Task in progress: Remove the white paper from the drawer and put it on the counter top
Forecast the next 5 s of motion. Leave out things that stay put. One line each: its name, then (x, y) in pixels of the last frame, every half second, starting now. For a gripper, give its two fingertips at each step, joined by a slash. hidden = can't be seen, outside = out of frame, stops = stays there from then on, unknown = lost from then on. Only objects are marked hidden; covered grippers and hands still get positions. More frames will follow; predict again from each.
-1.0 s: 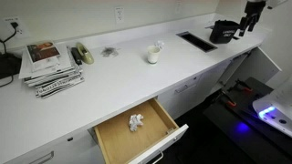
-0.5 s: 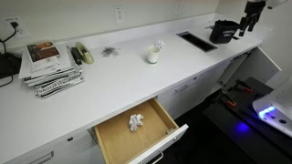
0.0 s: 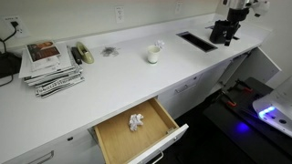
crumpled white paper: (136, 122) (136, 122) (136, 122) (136, 122) (136, 122) (136, 122) (136, 122) (136, 122) (135, 121) (131, 119) (129, 121)
gripper: (230, 38)/(227, 45) (201, 55)/(200, 64) (177, 71)/(172, 80) (164, 91)/(156, 101) (164, 95)/(156, 106) (159, 98)/(149, 108) (154, 110)/(142, 120) (148, 116)/(135, 125) (145, 118)/(133, 126) (138, 123)/(134, 126) (135, 126)/(135, 126)

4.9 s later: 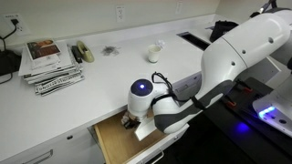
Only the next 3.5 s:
crumpled white paper: (129, 120) (128, 125) (127, 120) (133, 89) (139, 80) (145, 71) (146, 72) (145, 77)
gripper: (135, 126)/(135, 126) (136, 132)/(135, 132) (136, 129)/(136, 129) (142, 96)/(142, 97) (154, 73)/(153, 73) (154, 72)/(154, 72) (155, 77)/(151, 80) (159, 76)/(150, 83)

